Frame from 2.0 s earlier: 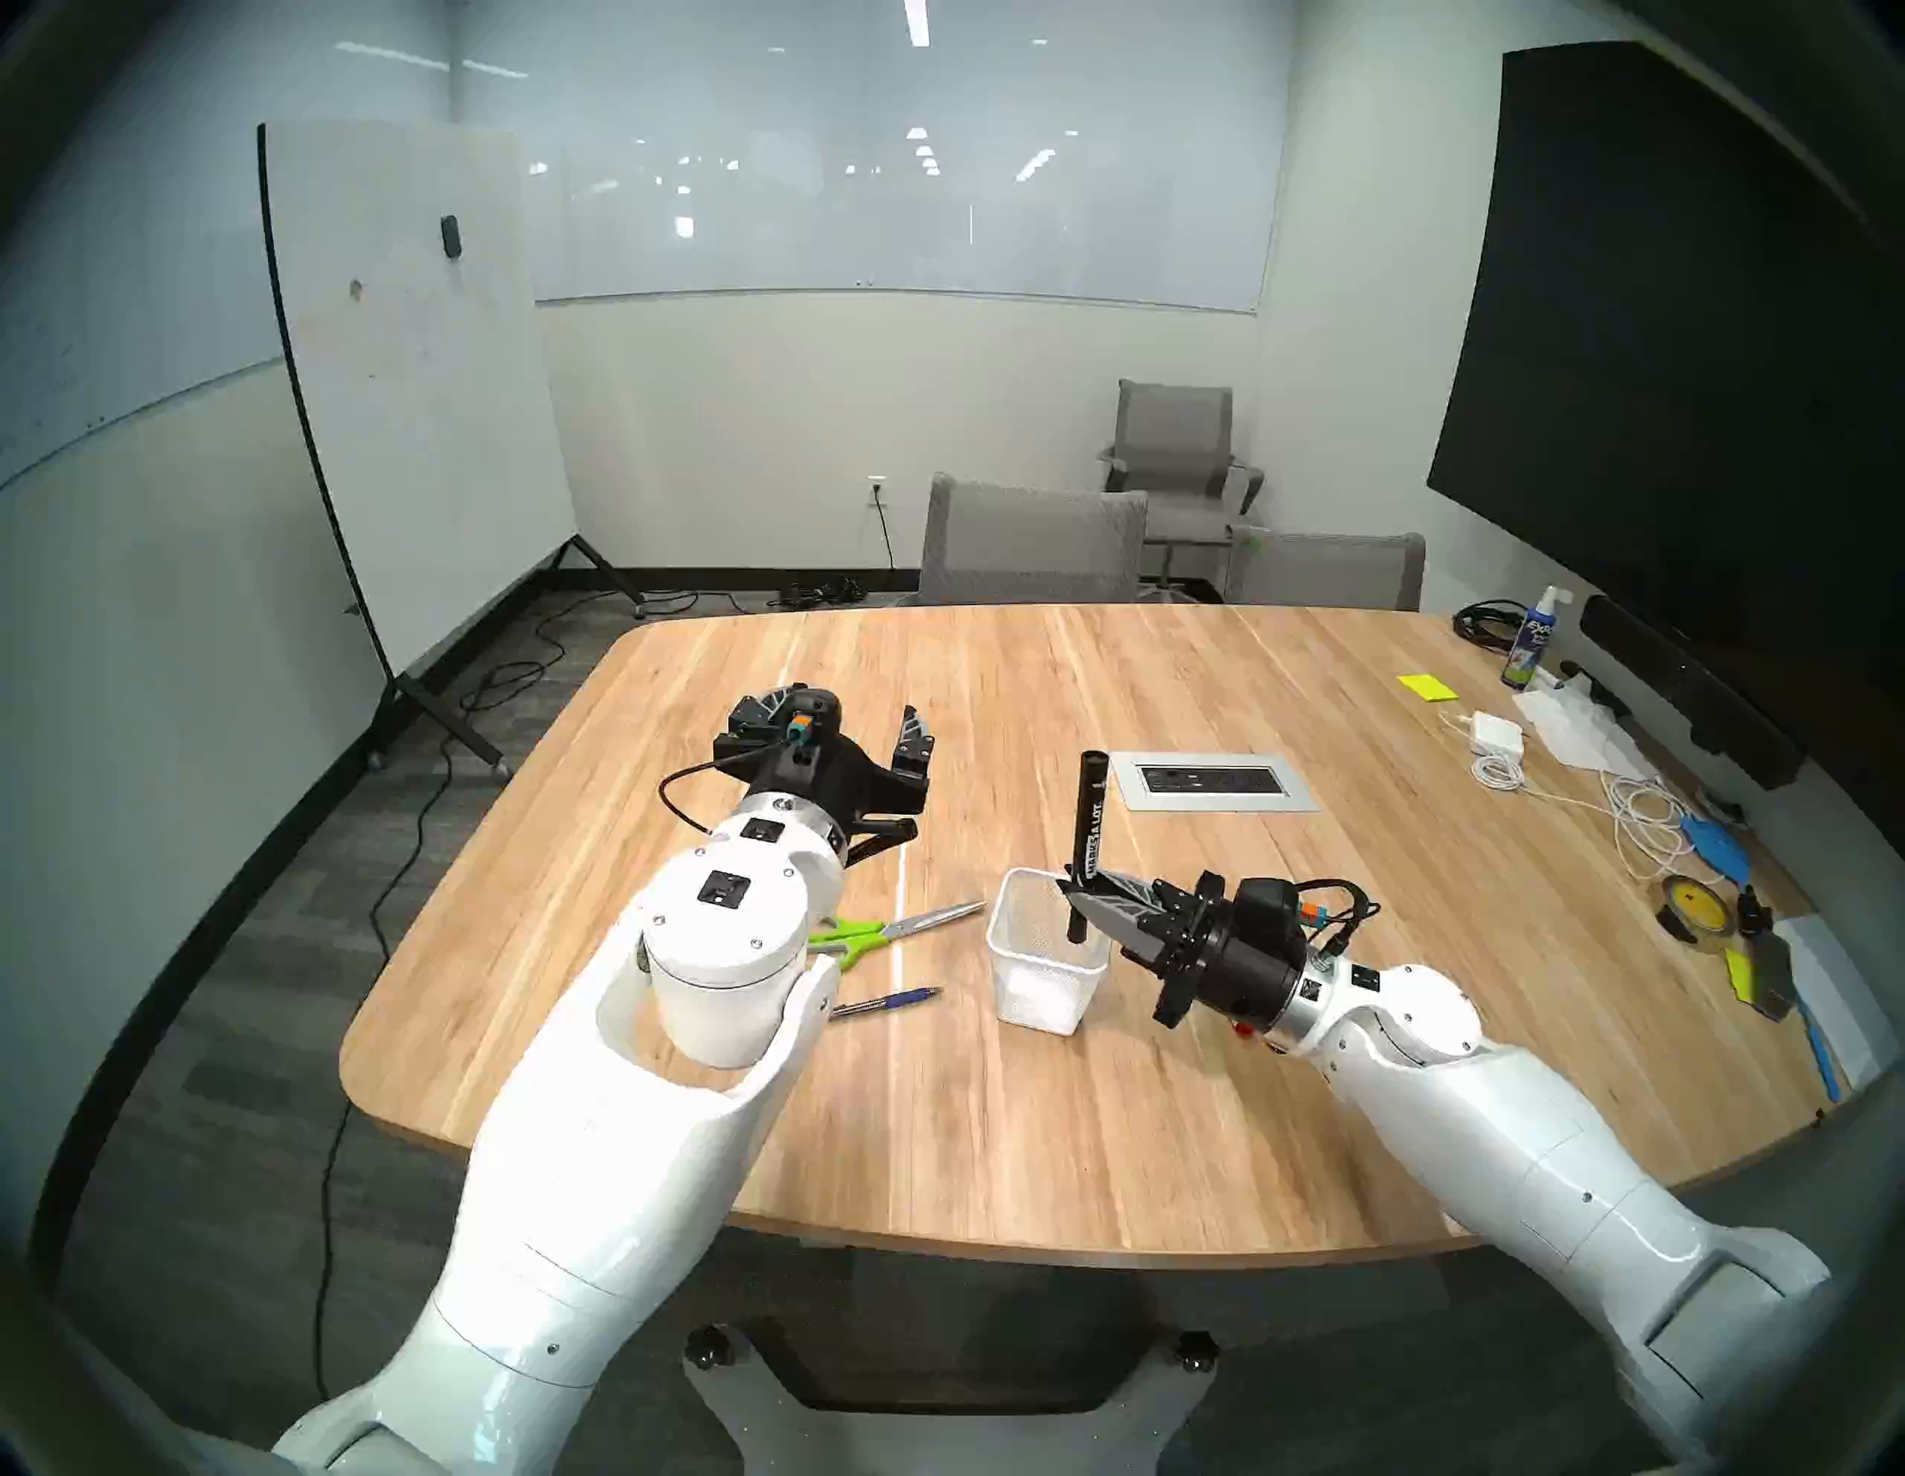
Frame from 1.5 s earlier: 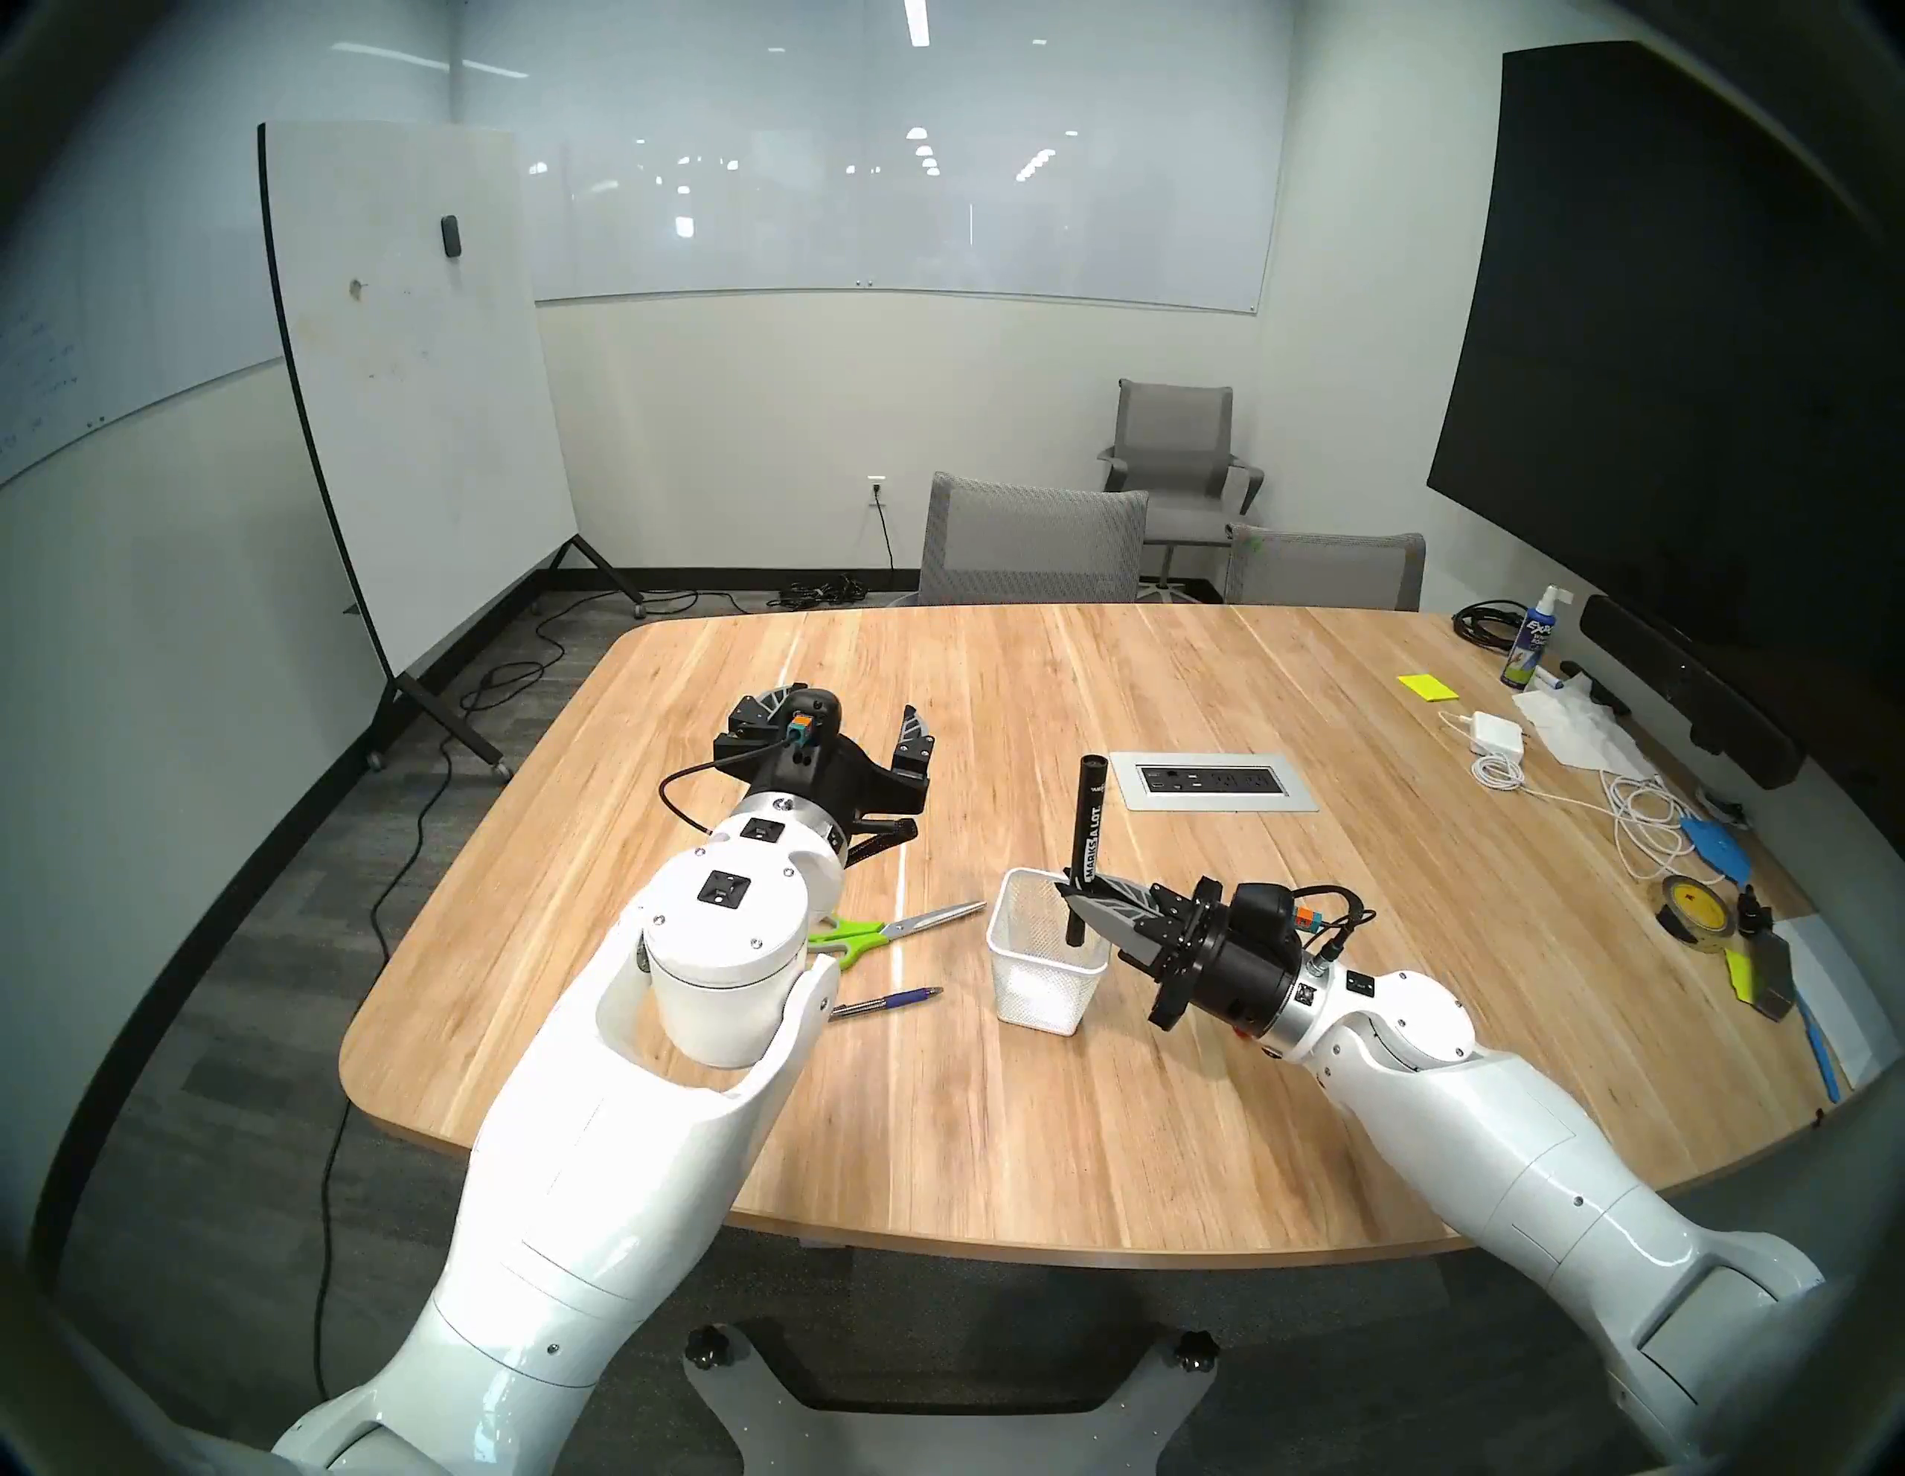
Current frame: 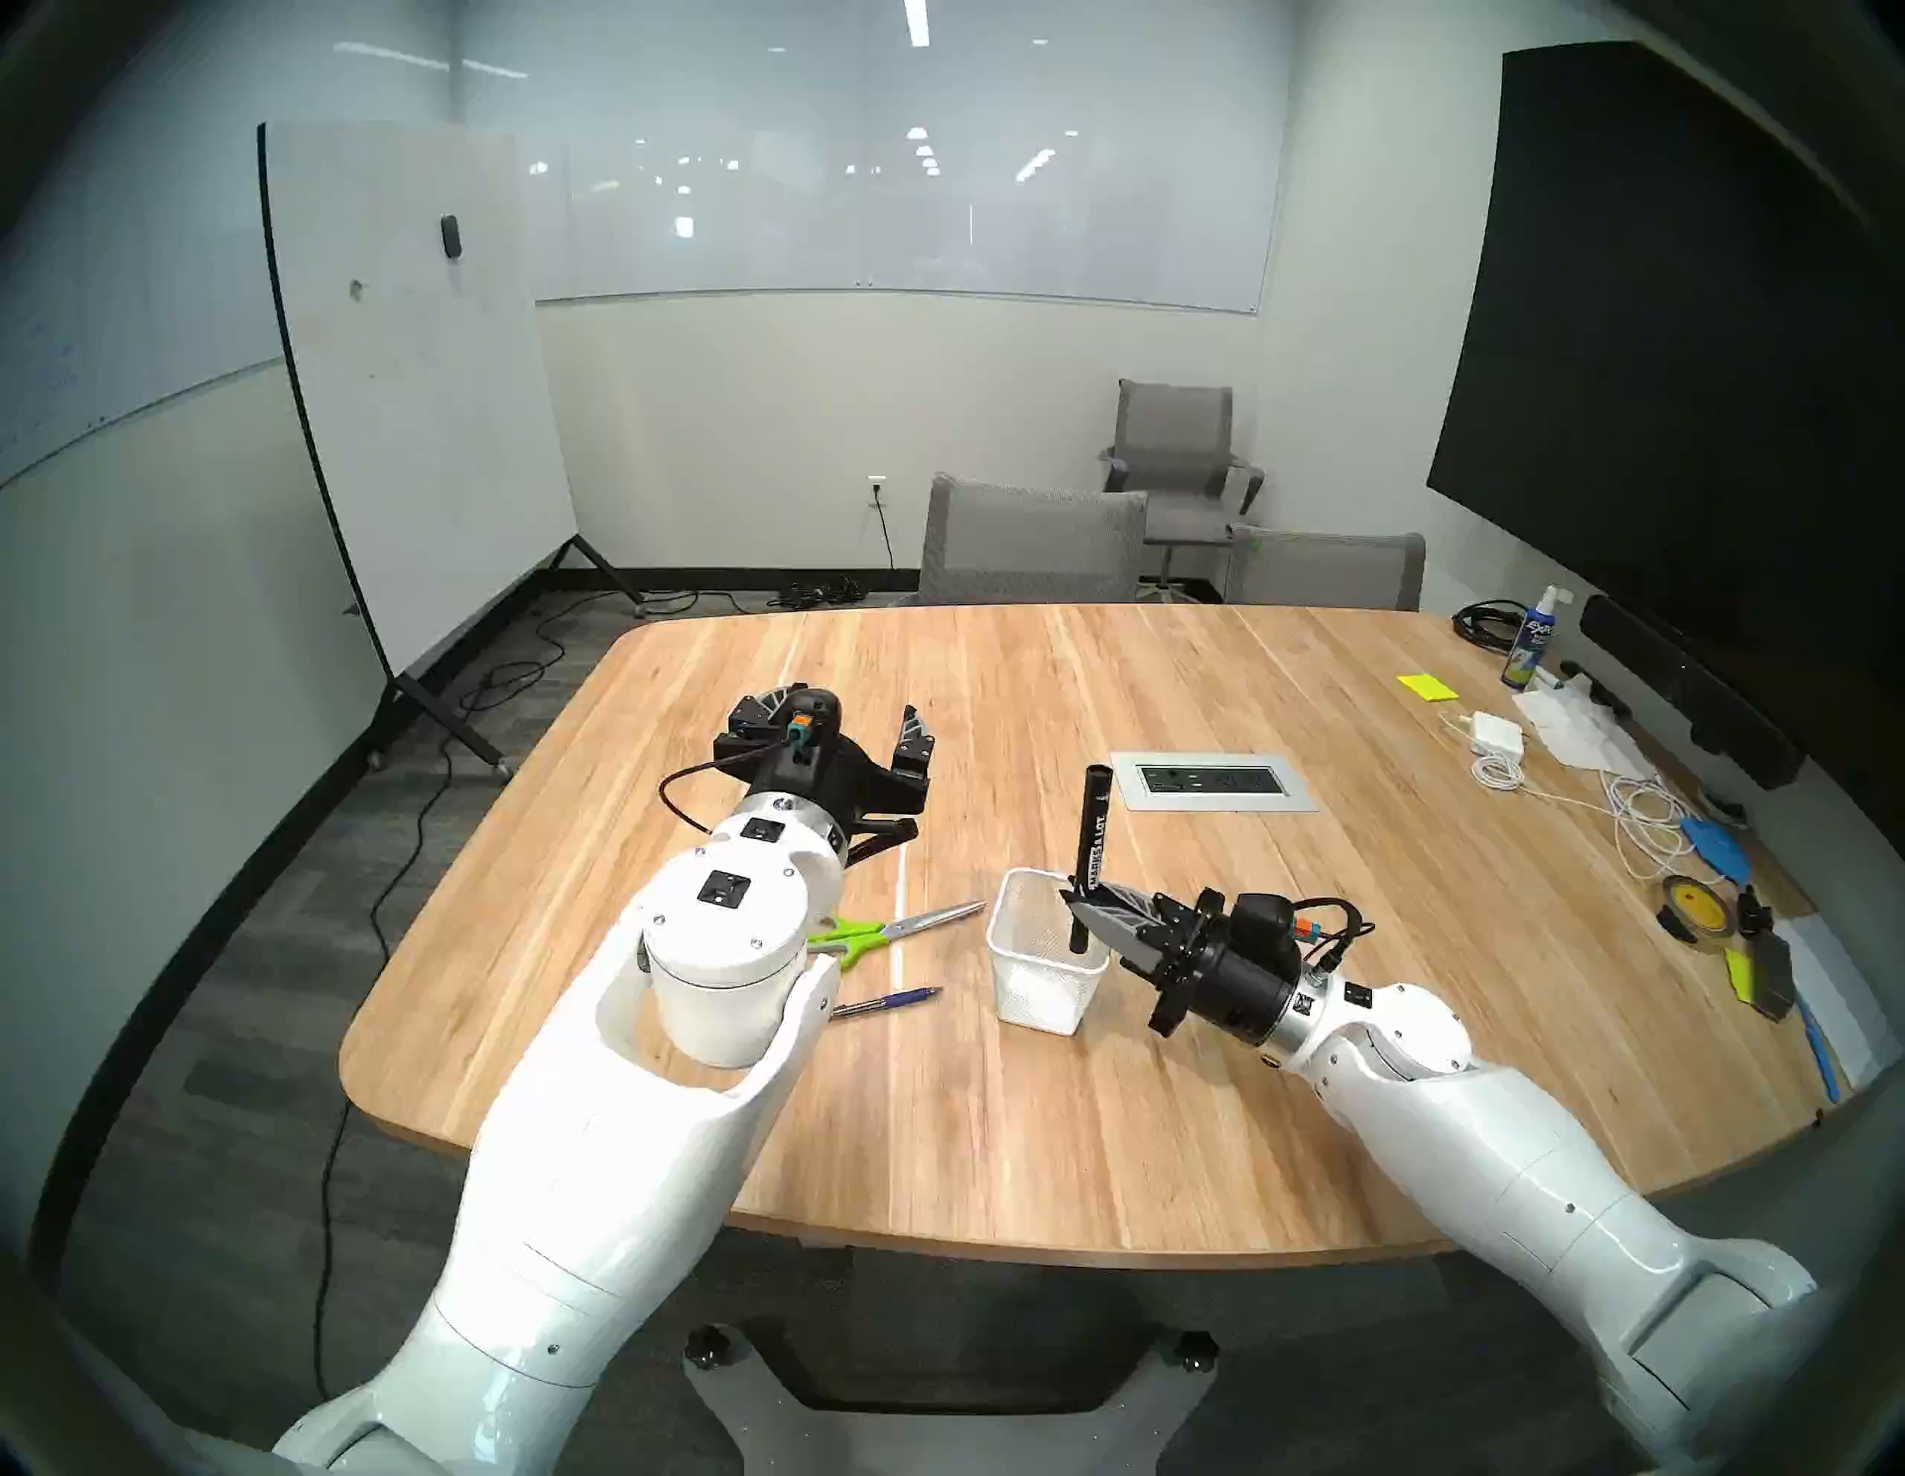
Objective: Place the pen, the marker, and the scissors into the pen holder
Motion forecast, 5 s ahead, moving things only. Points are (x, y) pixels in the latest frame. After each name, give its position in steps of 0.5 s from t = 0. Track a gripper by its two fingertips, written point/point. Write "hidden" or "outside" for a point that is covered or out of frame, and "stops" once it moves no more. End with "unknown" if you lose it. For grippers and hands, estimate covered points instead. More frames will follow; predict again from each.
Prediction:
black marker: (1089, 860) (1053, 915) (1041, 937) stops
robot's right gripper: (1073, 890)/(1070, 895) (1086, 875)/(1061, 915) (1094, 857)/(1058, 915) (1120, 828)/(1083, 888) (1162, 792)/(1118, 853) (1195, 763)/(1141, 819) (1227, 748)/(1169, 804) (1233, 754)/(1174, 811) (1242, 748)/(1181, 805) (1254, 772)/(1193, 828) (1260, 806)/(1200, 861)

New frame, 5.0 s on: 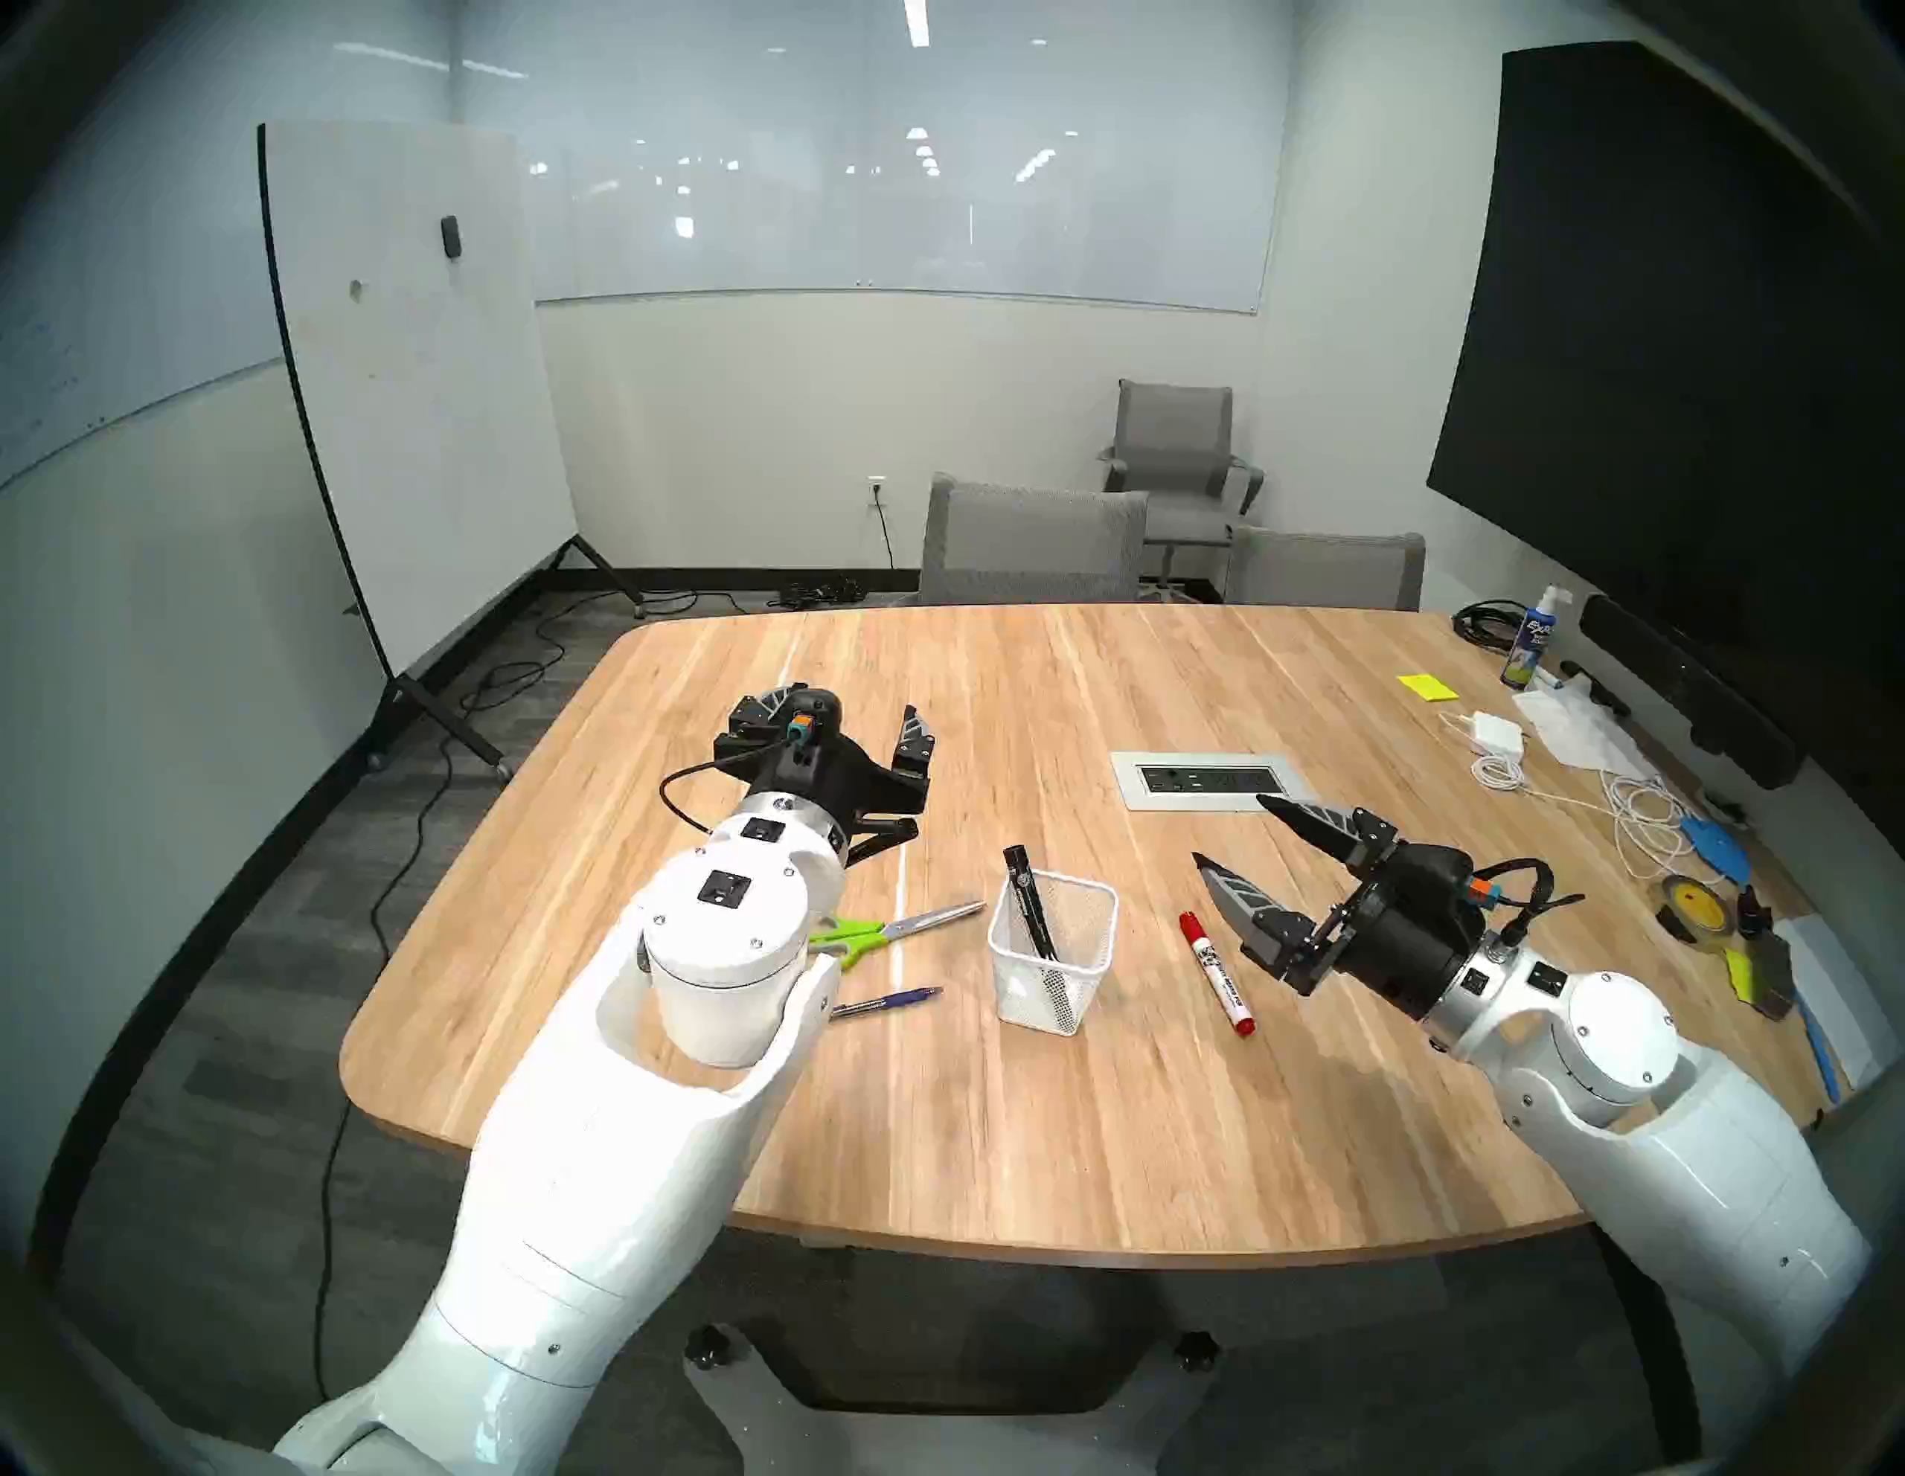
robot's right gripper: (1260, 806)/(1200, 861) (1254, 840)/(1196, 894) (1247, 851)/(1192, 907) (1251, 869)/(1197, 927) (1261, 898)/(1206, 946) (1268, 934)/(1212, 977) (1276, 956)/(1221, 1002) (1262, 972)/(1207, 1017) (1241, 990)/(1186, 1032) (1233, 981)/(1179, 1022) (1233, 971)/(1179, 1011)

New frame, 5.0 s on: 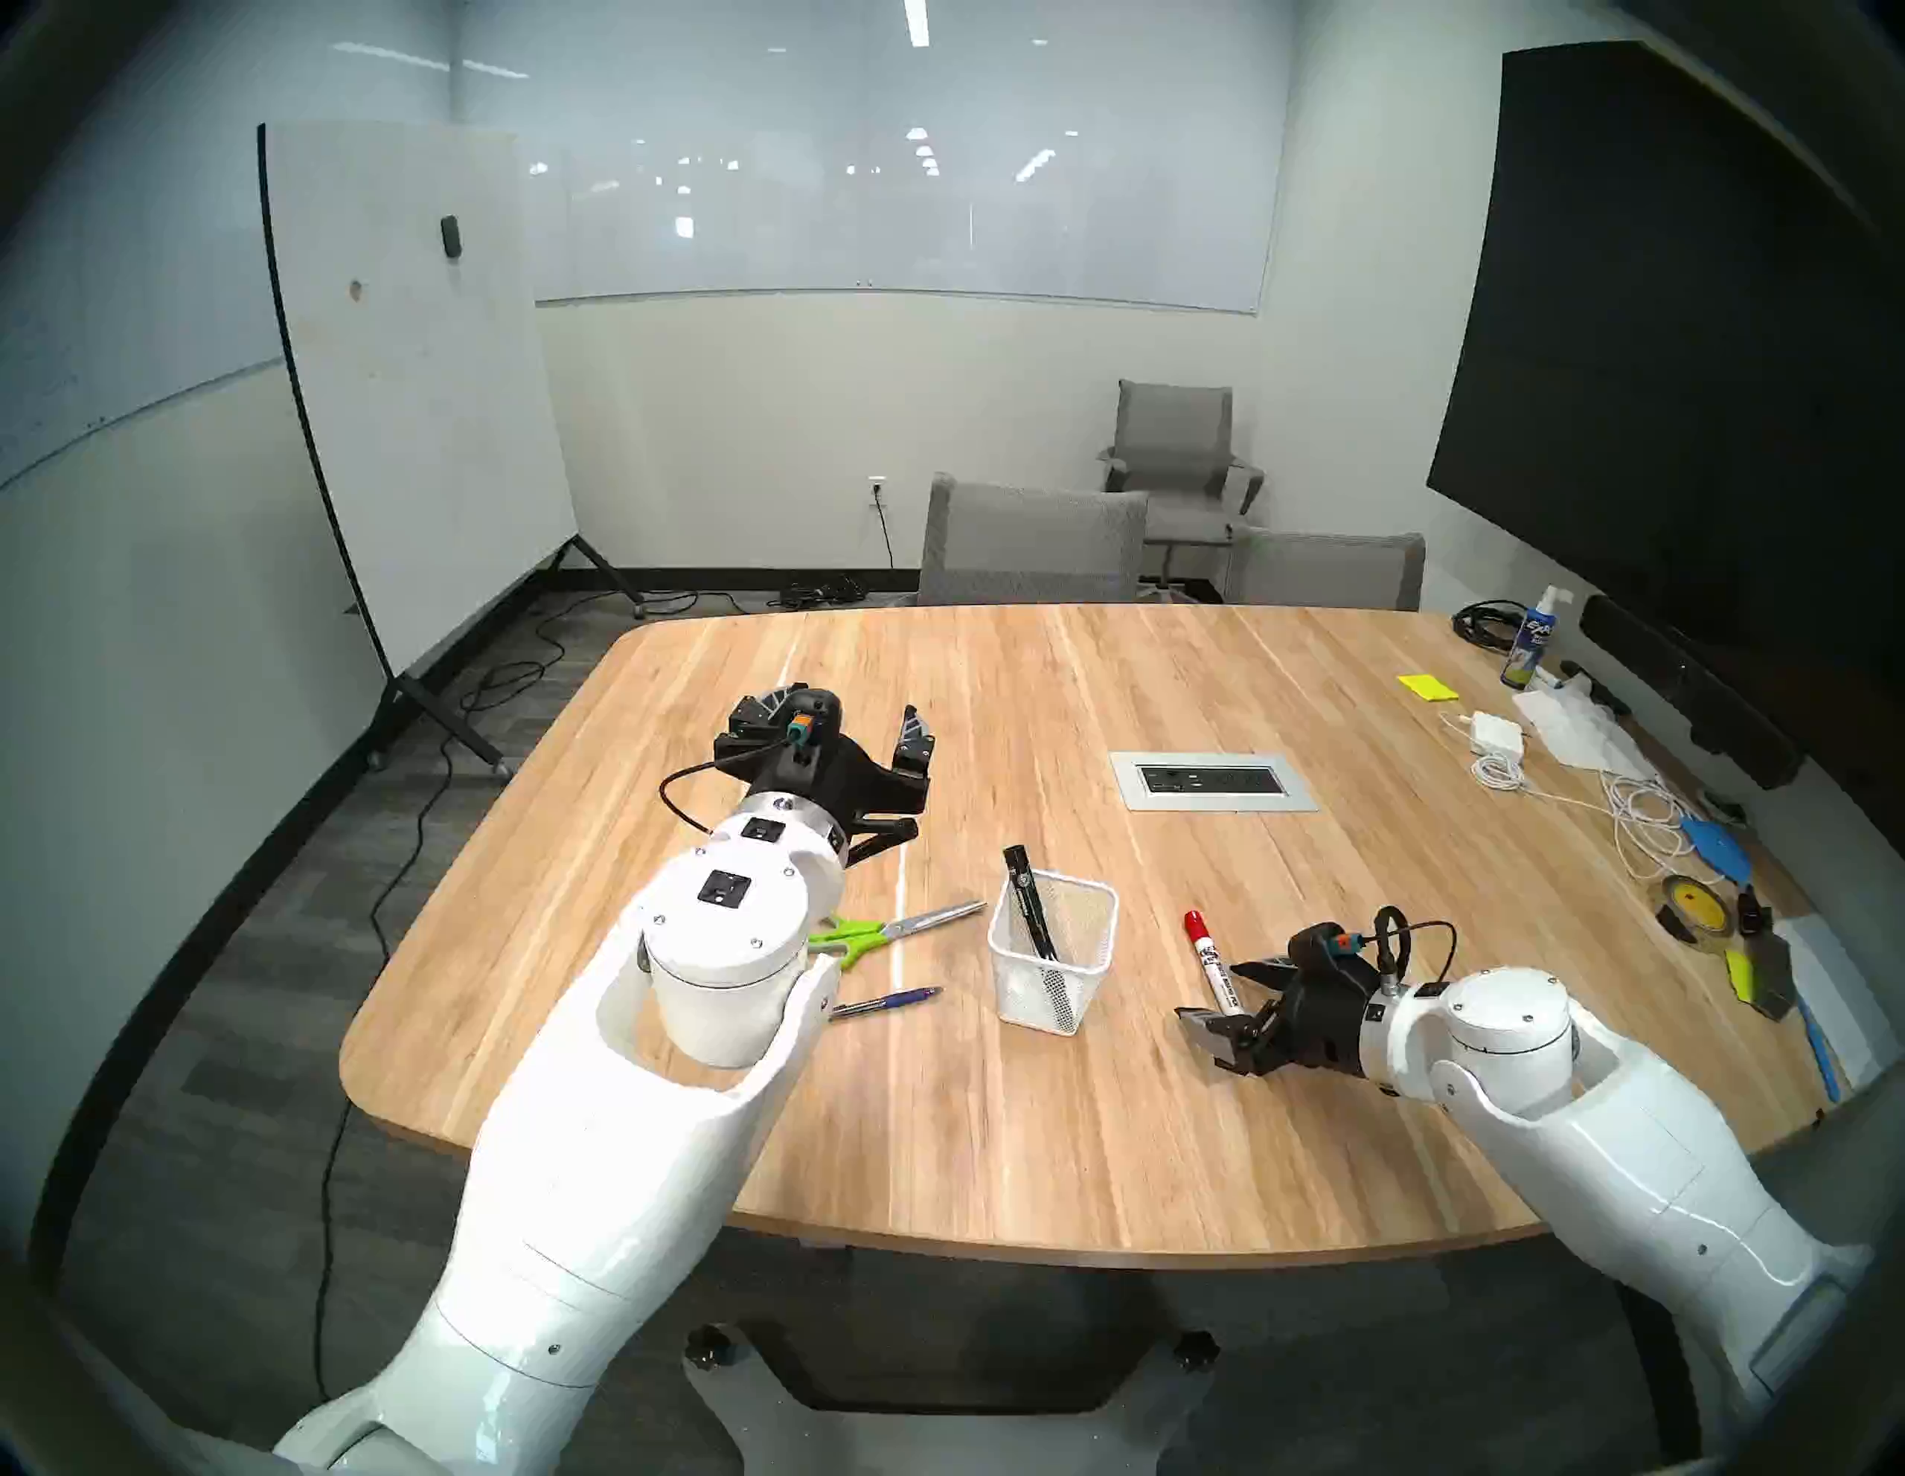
red and white marker: (1214, 973) (1214, 973) (1214, 973) (1214, 973) (1214, 973) (1216, 972) (1218, 969) (1220, 967) (1220, 946) (1224, 925) (1245, 925)
robot's right gripper: (1233, 971)/(1179, 1011) (1243, 966)/(1188, 1003) (1230, 947)/(1176, 984) (1217, 940)/(1163, 976) (1213, 937)/(1159, 972) (1221, 936)/(1167, 970) (1221, 931)/(1167, 964) (1217, 926)/(1165, 958) (1196, 929)/(1190, 933) (1194, 887)/(1188, 890) (1211, 854)/(1206, 858)

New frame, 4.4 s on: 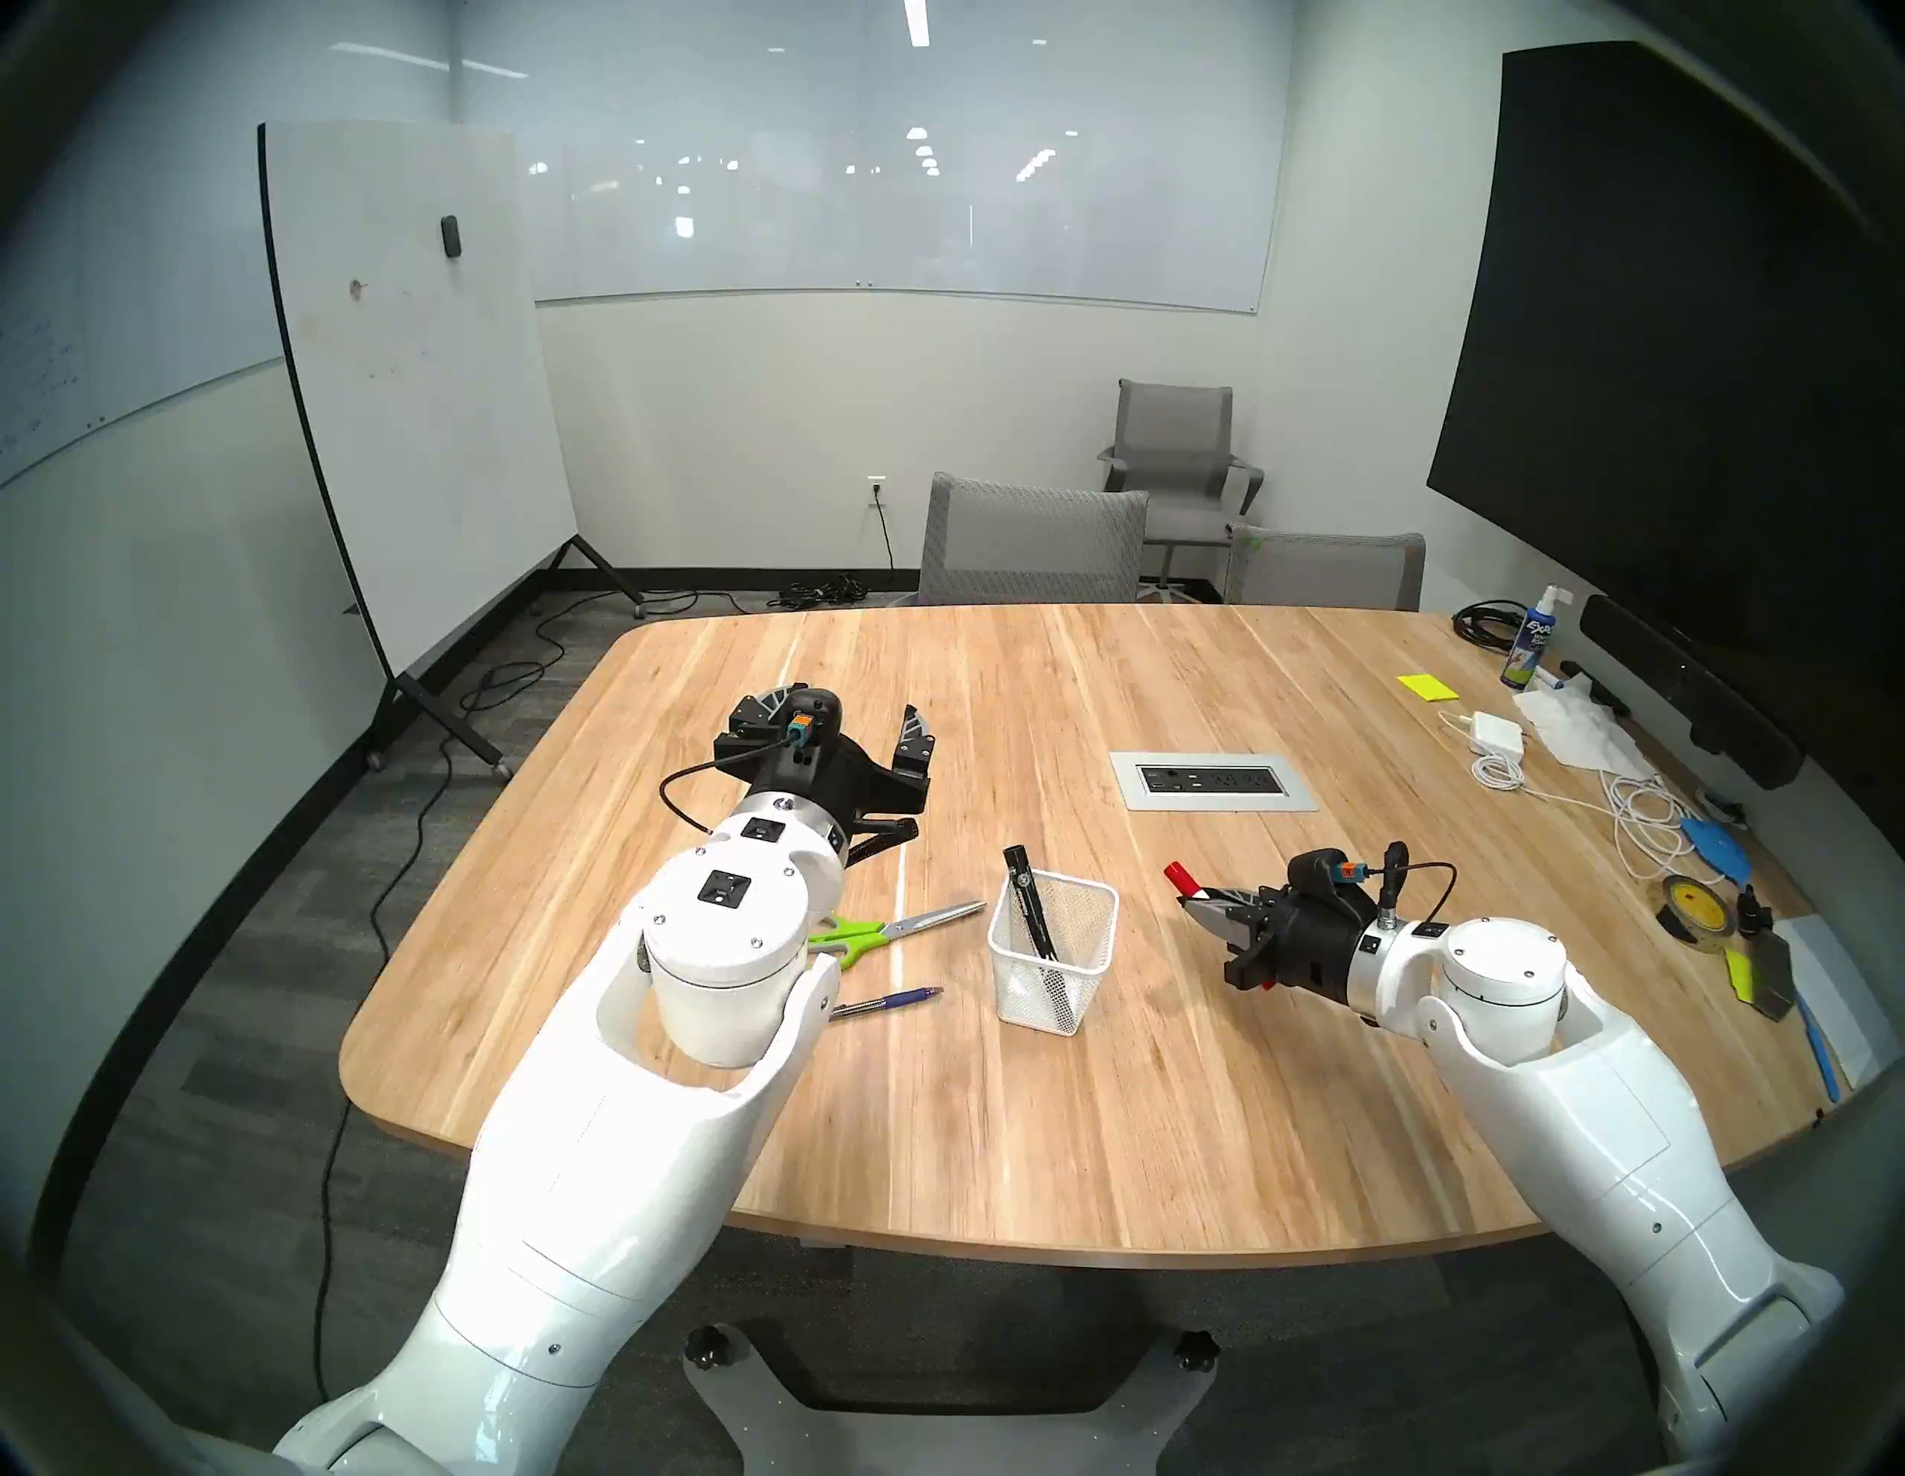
red and white marker: (1220, 925) (1241, 925) (1261, 925) (1271, 928) (1225, 922) (1196, 905) (1208, 893) (1220, 881) (1227, 898) (1203, 921) (1159, 921)
robot's right gripper: (1193, 893)/(1187, 897) (1206, 860)/(1201, 864) (1243, 854)/(1237, 859) (1242, 885)/(1237, 891) (1194, 875)/(1189, 880) (1173, 855)/(1168, 860) (1180, 851)/(1176, 857) (1196, 835)/(1192, 840) (1203, 854)/(1199, 860) (1180, 877)/(1176, 883) (1128, 879)/(1124, 885)

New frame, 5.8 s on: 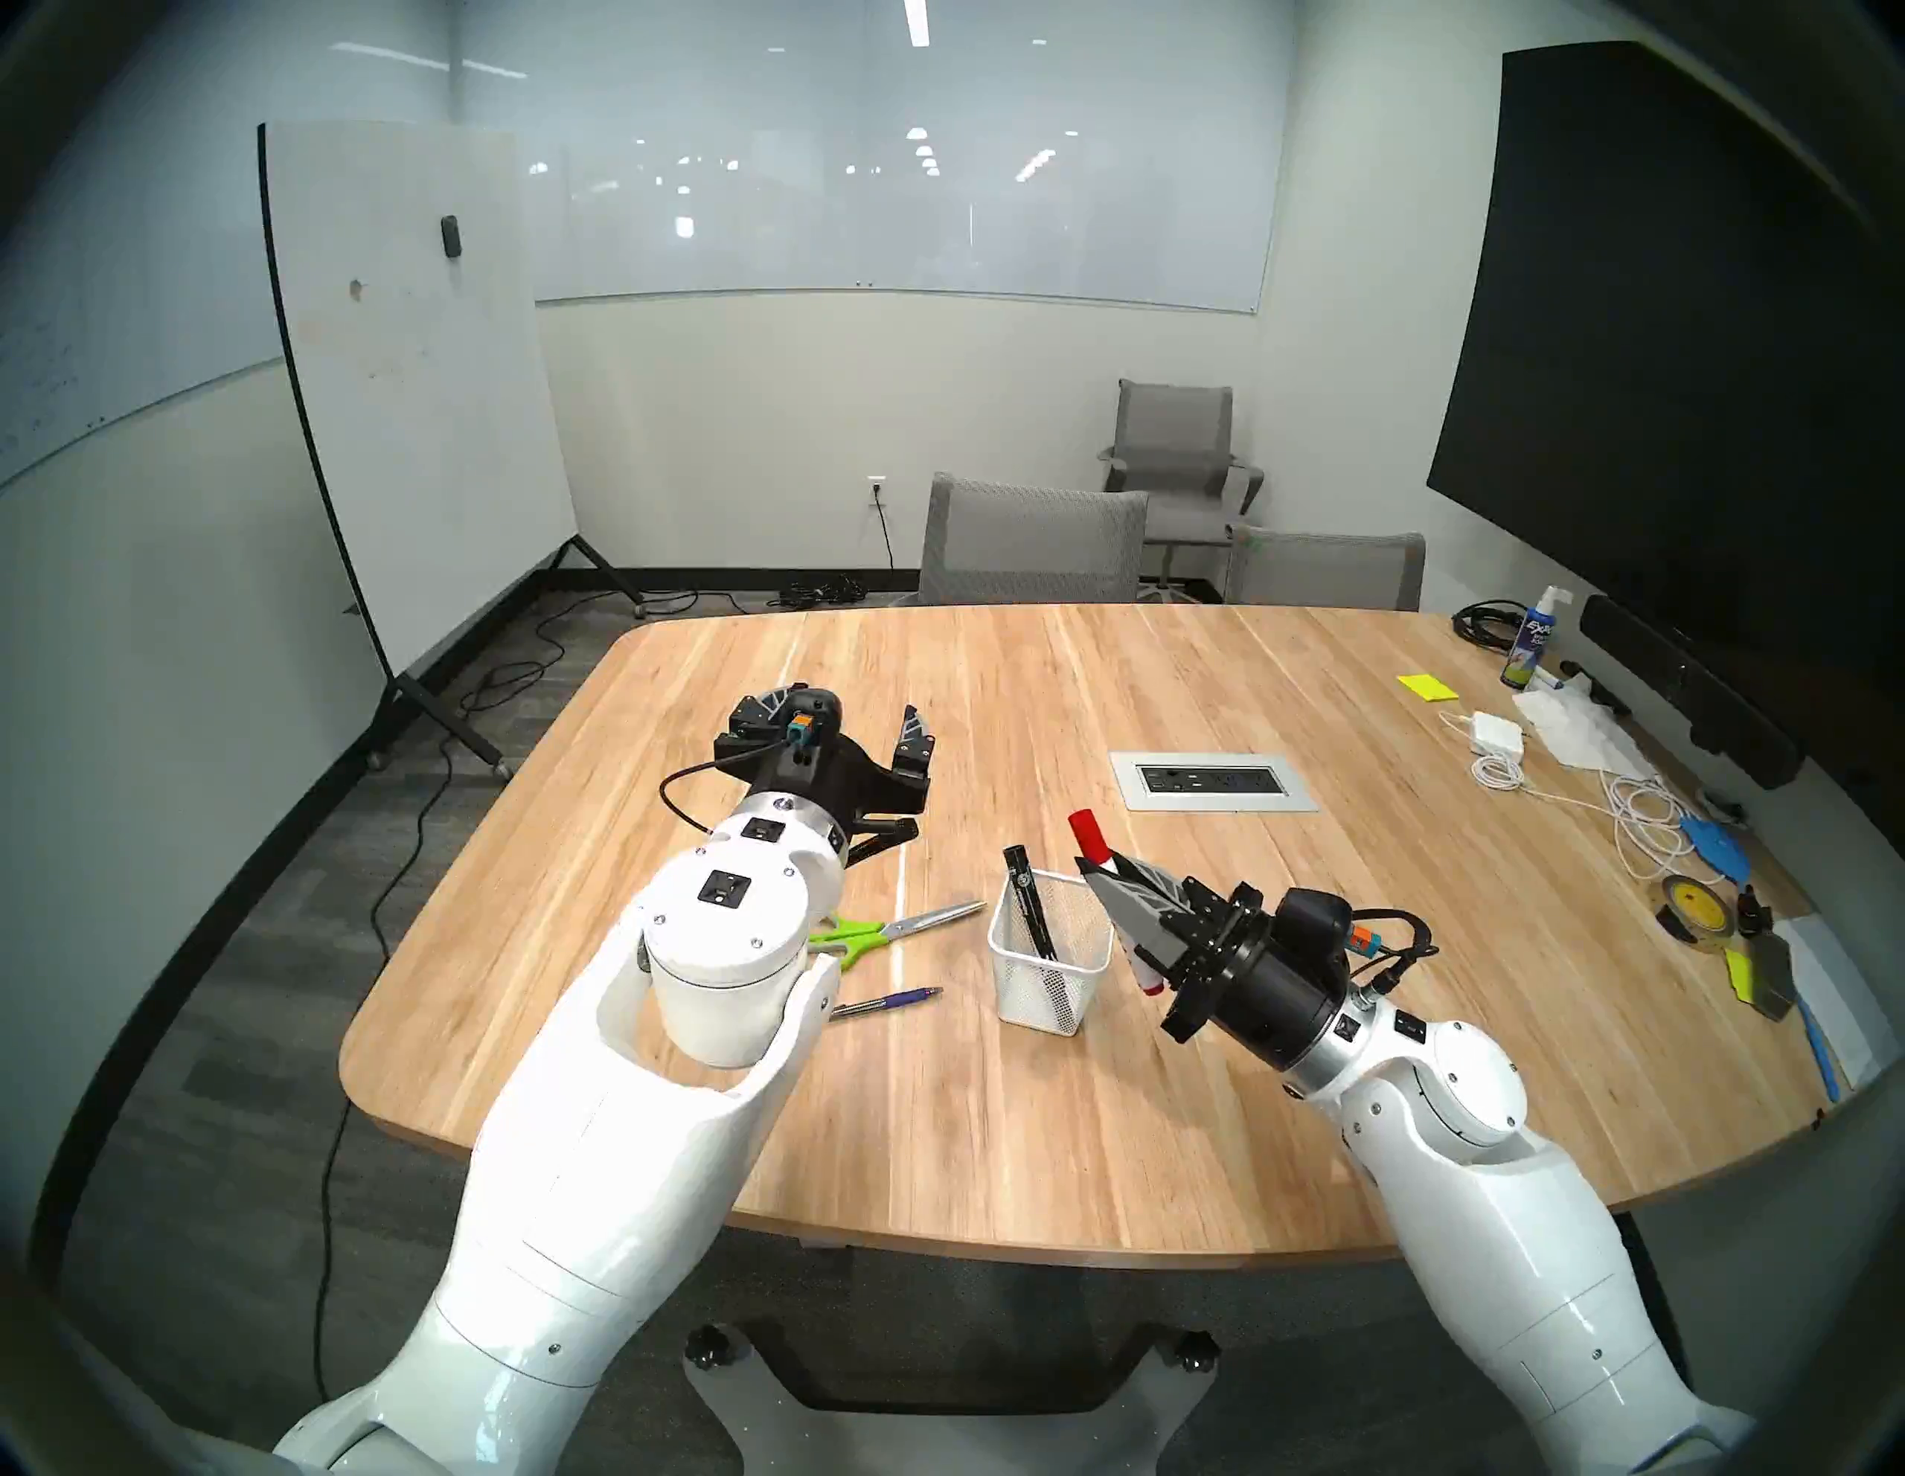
red and white marker: (1116, 902) (1110, 896) (1104, 890) (1098, 884) (1085, 882) (1077, 876) (1077, 871) (1077, 880) (1077, 892) (1077, 887) (1077, 862)
robot's right gripper: (1092, 860)/(1087, 865) (1075, 858)/(1070, 863) (1076, 845)/(1071, 851) (1078, 840)/(1073, 845) (1060, 847)/(1055, 851) (1056, 831)/(1051, 835) (1063, 827)/(1057, 831) (1054, 839)/(1049, 843) (1053, 853)/(1048, 857) (1058, 835)/(1053, 838) (1065, 817)/(1059, 821)

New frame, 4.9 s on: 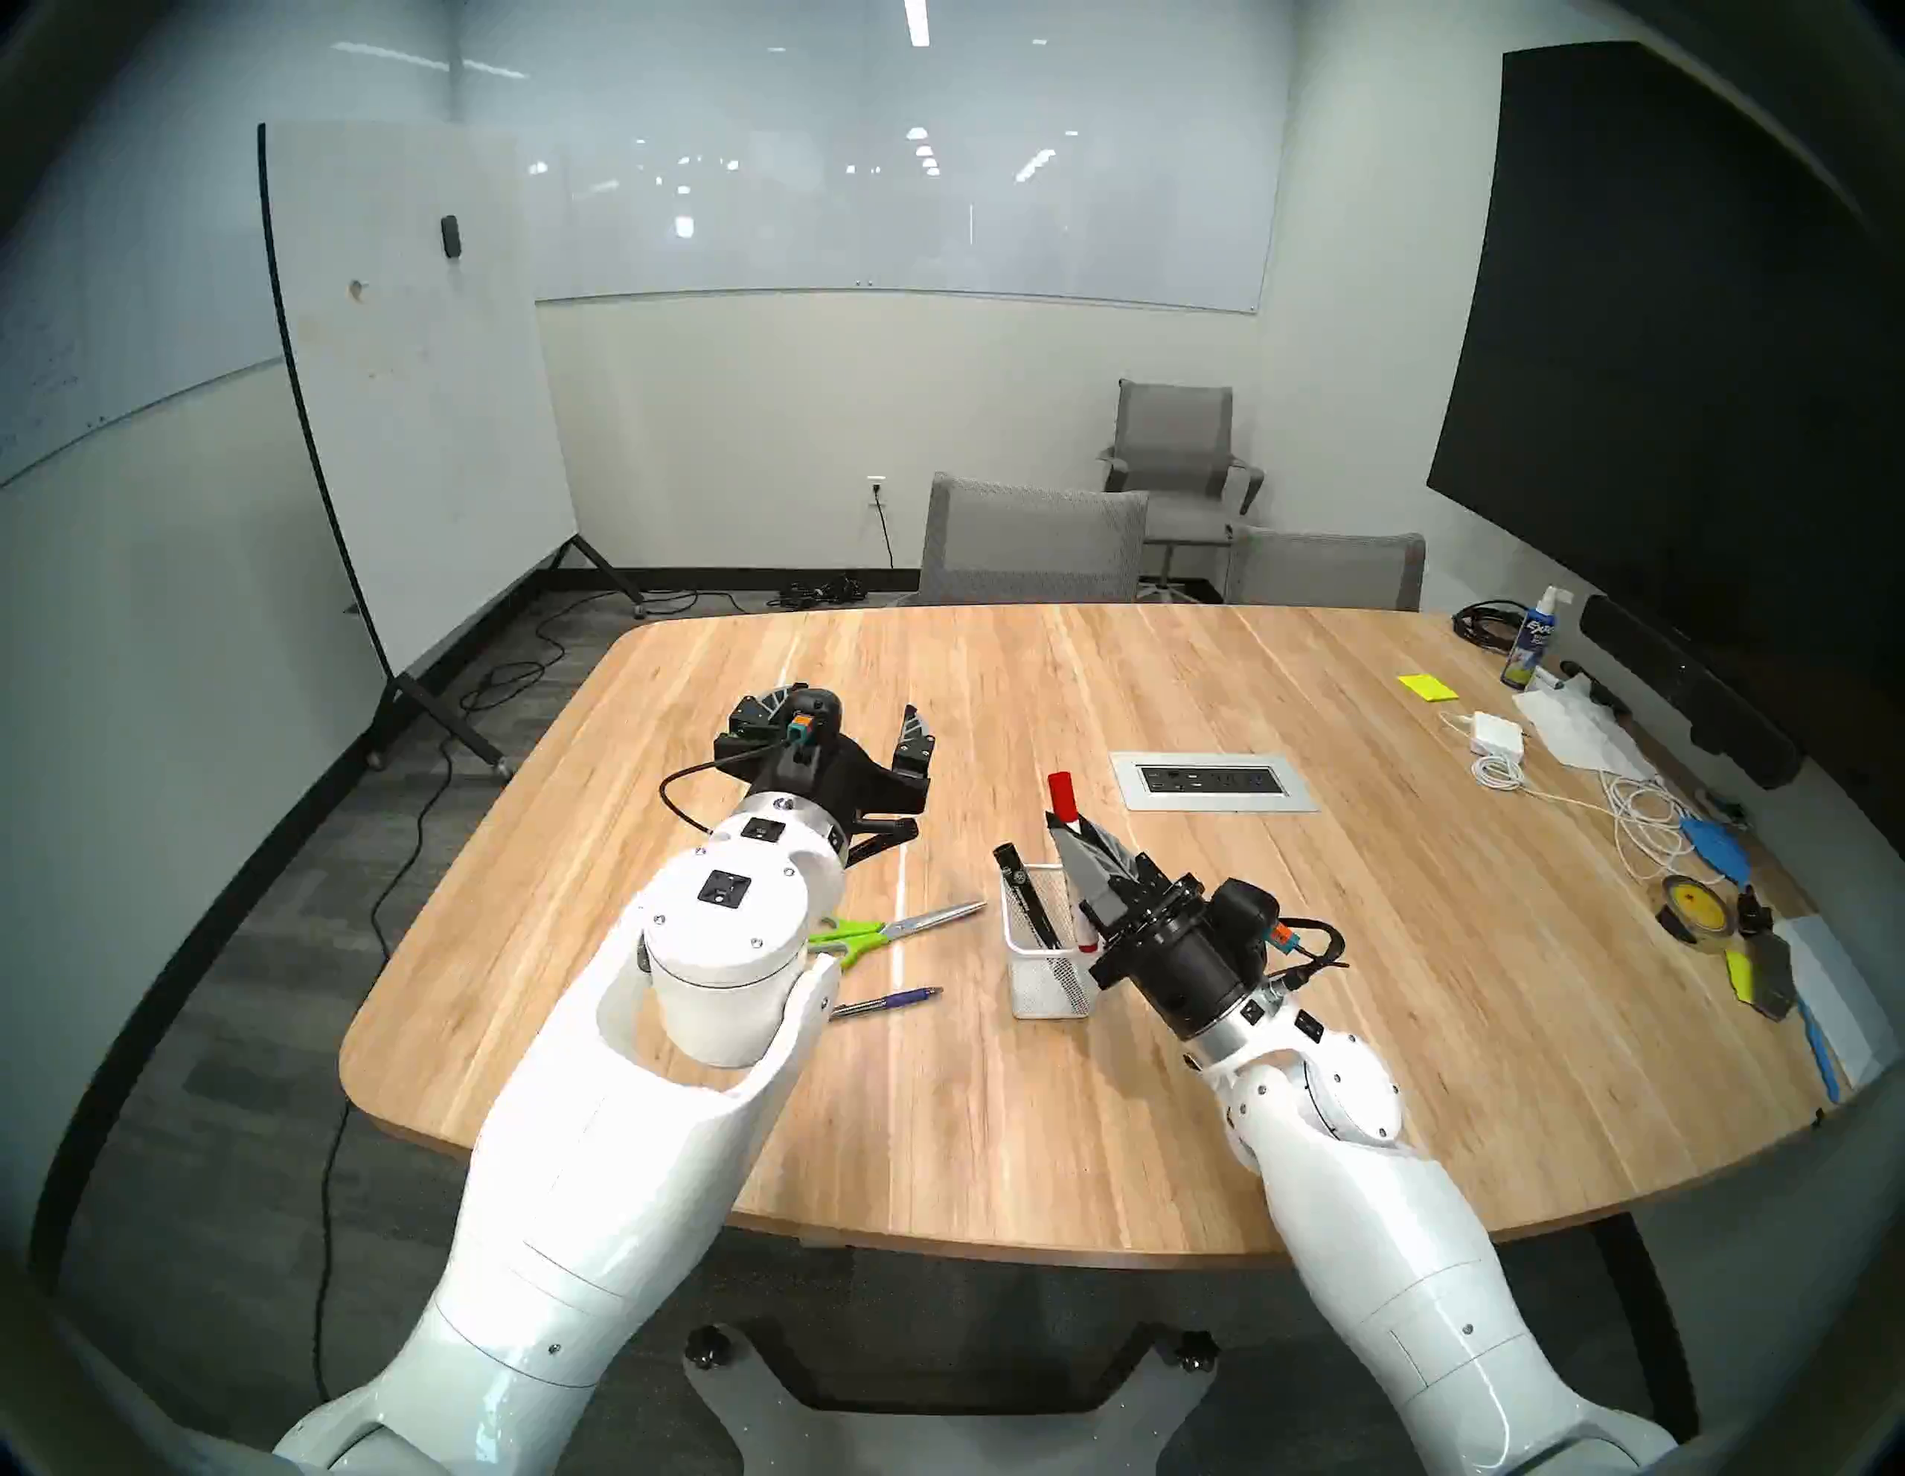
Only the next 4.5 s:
red and white marker: (1075, 863) (1086, 860) (1089, 857) (1092, 857) (1092, 857) (1090, 864) (1072, 903) (1051, 955) stops
robot's right gripper: (1060, 819)/(1055, 822) (1073, 816)/(1068, 819) (1075, 814)/(1070, 817) (1081, 813)/(1076, 816) (1080, 816)/(1075, 819) (1076, 822)/(1071, 825) (1072, 829)/(1067, 832) (1094, 807)/(1039, 836) (1123, 787)/(1065, 822) (1211, 781)/(1152, 822)

